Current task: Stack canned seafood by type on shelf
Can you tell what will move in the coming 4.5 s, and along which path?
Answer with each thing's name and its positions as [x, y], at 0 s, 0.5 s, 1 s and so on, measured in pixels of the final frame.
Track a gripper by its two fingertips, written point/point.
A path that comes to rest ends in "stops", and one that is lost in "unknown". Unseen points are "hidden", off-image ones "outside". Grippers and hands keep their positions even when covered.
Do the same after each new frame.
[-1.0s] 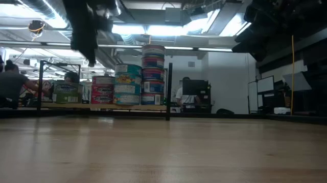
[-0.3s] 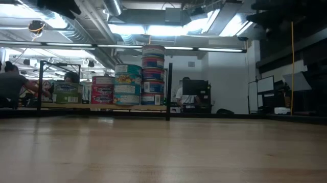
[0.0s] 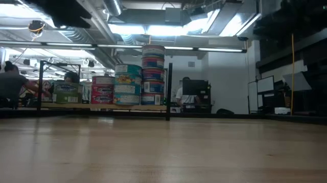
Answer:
robot's left gripper: [90, 25]/[91, 16] [90, 32]/[88, 21] [86, 51]/[85, 41] [89, 50]/[88, 44] [90, 55]/[90, 51] stops
robot's right gripper: [255, 22]/[252, 30] [260, 28]/[256, 36] [266, 30]/[260, 37] [259, 46]/[254, 52] stops

